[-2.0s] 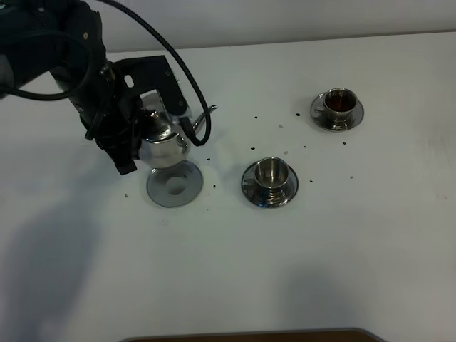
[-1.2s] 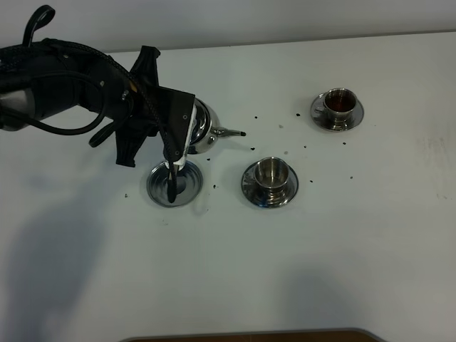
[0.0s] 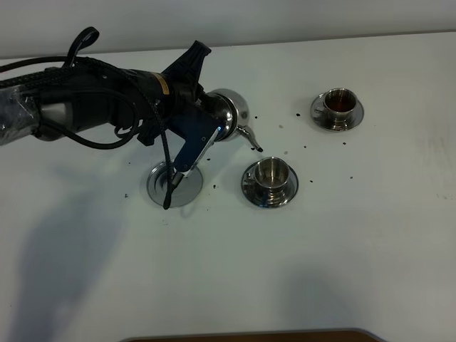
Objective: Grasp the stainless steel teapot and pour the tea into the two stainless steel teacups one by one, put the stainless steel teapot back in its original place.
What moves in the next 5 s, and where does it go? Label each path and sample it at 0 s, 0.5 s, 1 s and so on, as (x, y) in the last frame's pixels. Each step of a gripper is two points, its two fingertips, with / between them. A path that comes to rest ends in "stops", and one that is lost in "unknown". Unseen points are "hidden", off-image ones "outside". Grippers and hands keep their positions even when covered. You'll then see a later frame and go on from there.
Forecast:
stainless steel teapot: (226, 115) (238, 113) (242, 112) (246, 112) (252, 107) (256, 106) (261, 102) (262, 104) (265, 103) stops
black robot gripper: (202, 93)/(196, 101) (216, 87)/(210, 95) (222, 84)/(216, 91) (229, 80)/(222, 88) (236, 73)/(229, 80) (240, 70)/(232, 77) (245, 65)/(237, 71) (248, 66)/(239, 73) (249, 64)/(241, 71) (251, 63)/(243, 70) (254, 62)/(245, 68)

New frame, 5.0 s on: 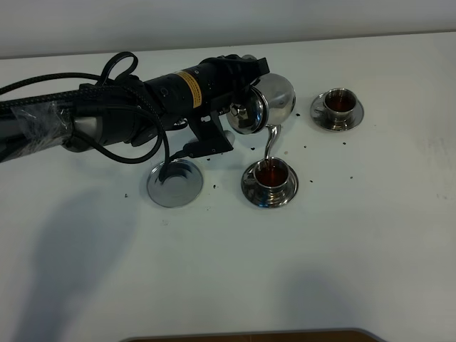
stainless steel teapot: (267, 101) (269, 100) (267, 101) (265, 103) (258, 106) (221, 117) (185, 127) (154, 137) (161, 146) (167, 156) (171, 162)
black robot gripper: (254, 62)/(245, 68) (256, 61)/(248, 66) (254, 63)/(245, 69) (249, 67)/(241, 74) (238, 76)/(232, 83) (201, 109)/(201, 115) (163, 141)/(169, 146) (132, 171)/(142, 175) (142, 181)/(153, 184) (153, 190)/(164, 193) (158, 196)/(169, 199)

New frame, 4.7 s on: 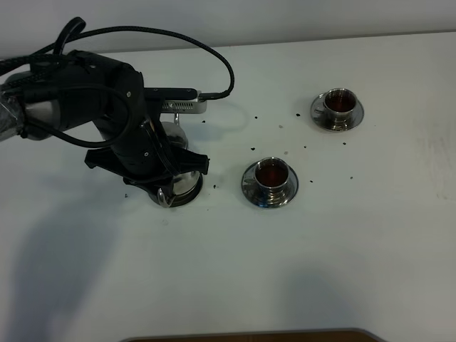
stainless steel teapot: (170, 160) (172, 163) (173, 167) stops
black robot gripper: (157, 194)/(169, 197) (158, 198)/(170, 200) (159, 201)/(170, 204) (157, 201)/(171, 204) (151, 203)/(173, 207) (138, 211)/(169, 214) (102, 217)/(136, 222) (54, 279)/(90, 287) outside outside outside

